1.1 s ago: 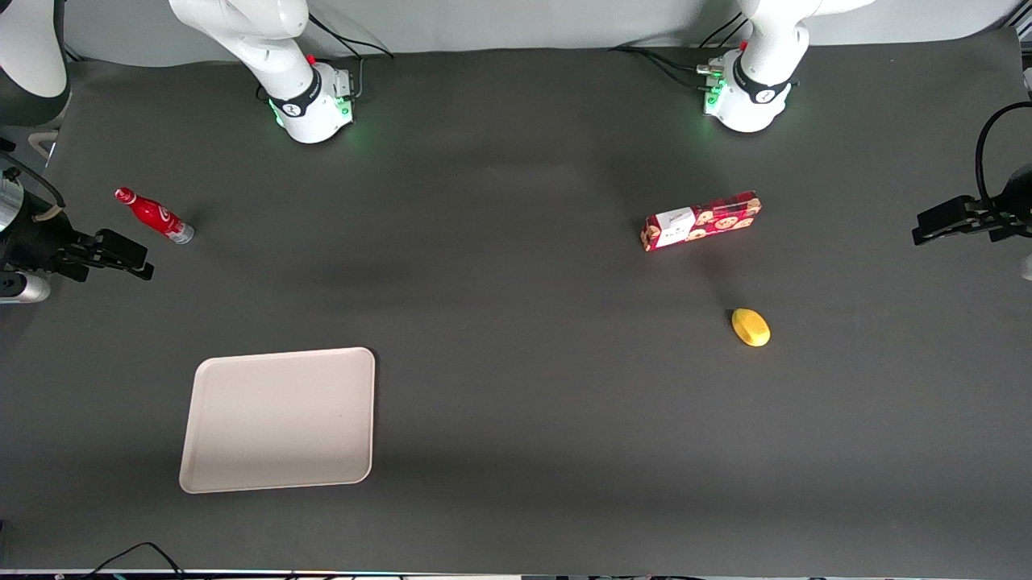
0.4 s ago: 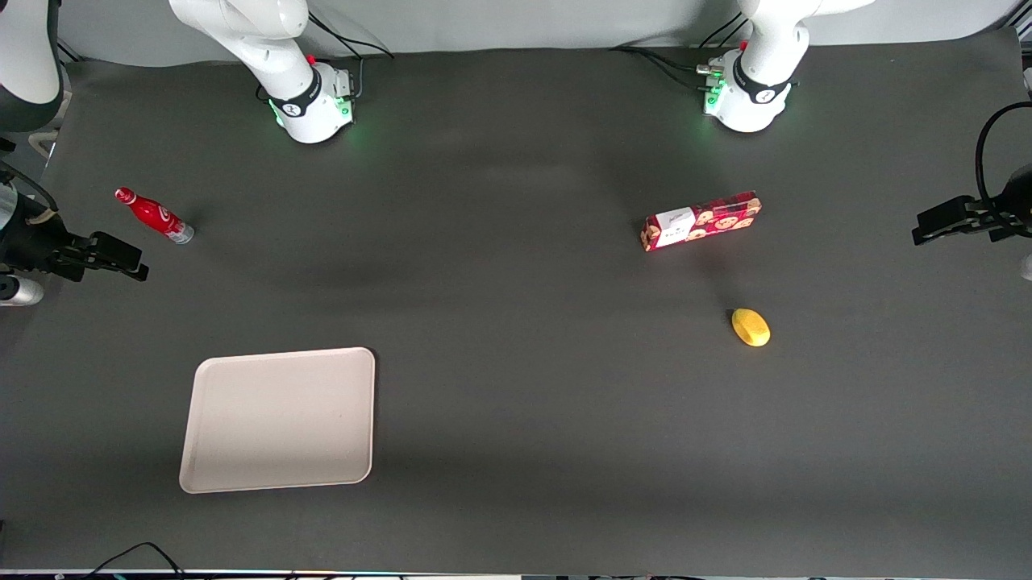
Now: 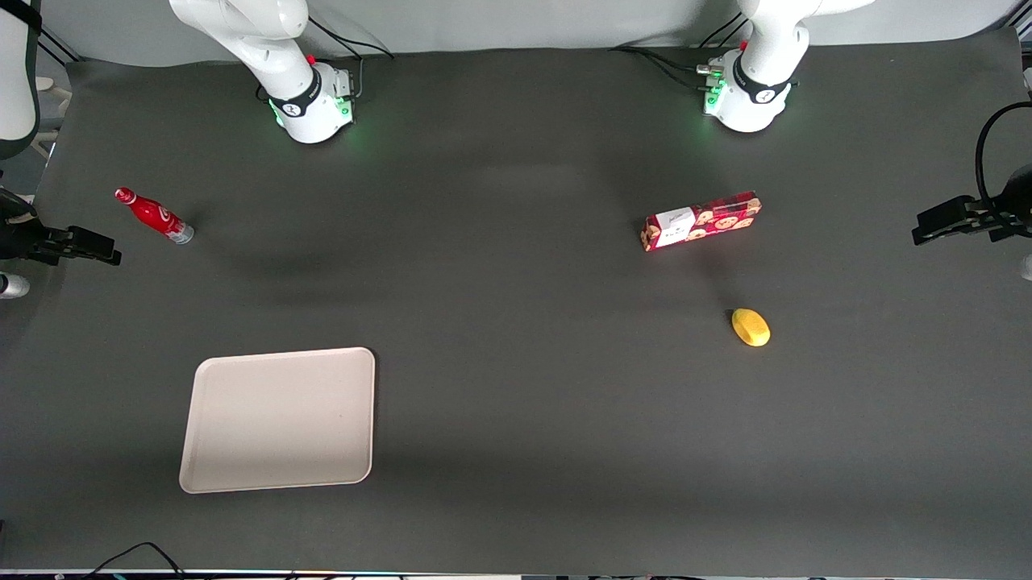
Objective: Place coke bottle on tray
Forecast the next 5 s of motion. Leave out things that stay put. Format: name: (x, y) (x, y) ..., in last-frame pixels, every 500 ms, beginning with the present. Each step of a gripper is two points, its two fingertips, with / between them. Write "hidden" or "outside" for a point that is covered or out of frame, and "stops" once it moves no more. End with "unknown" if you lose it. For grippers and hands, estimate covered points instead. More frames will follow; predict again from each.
red coke bottle: (156, 216) (156, 216) (156, 216) (156, 216) (156, 216) (156, 216) (155, 217) (156, 223) (123, 217) (44, 217) (19, 283)
gripper: (63, 260)/(119, 260) (57, 236)/(108, 234) (76, 211)/(122, 209) (98, 207)/(141, 206) (107, 204)/(149, 204) (110, 203)/(150, 203) (123, 205)/(147, 205) (132, 210)/(148, 211) (99, 206)/(116, 206) outside/(20, 200) outside

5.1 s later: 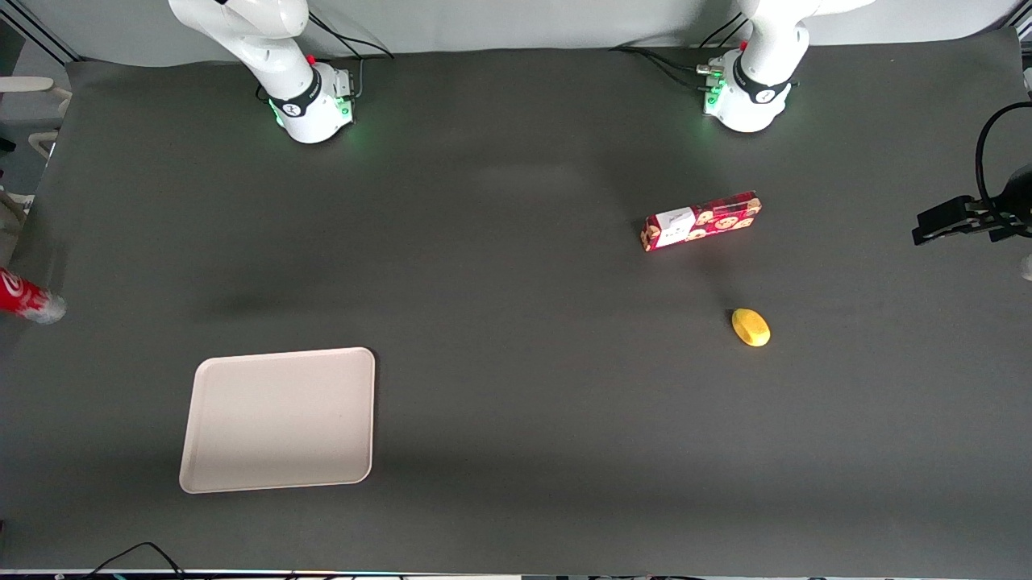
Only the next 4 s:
red coke bottle: (16, 293) (92, 388) (165, 422) (186, 429) stops
gripper: outside (54, 381)/(78, 379) (148, 429)/(168, 427) (157, 428)/(176, 426) (156, 423)/(175, 421) (128, 429)/(178, 424) (68, 381)/(132, 376) (64, 268)/(128, 268) (79, 235)/(136, 234)

